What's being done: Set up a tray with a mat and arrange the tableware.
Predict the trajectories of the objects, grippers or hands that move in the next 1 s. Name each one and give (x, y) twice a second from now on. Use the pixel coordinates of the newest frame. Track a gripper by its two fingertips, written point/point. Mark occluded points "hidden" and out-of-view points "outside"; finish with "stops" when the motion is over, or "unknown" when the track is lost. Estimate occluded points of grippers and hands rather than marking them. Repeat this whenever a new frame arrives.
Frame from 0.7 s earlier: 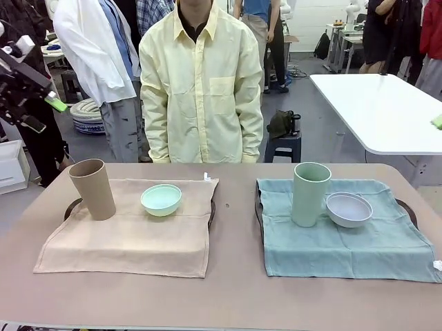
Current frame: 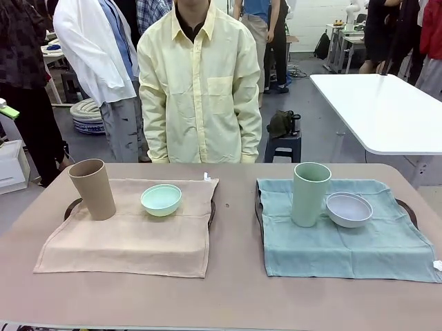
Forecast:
robot's left gripper: (18, 118)/(4, 144) (3, 123)/outside (2, 126)/outside

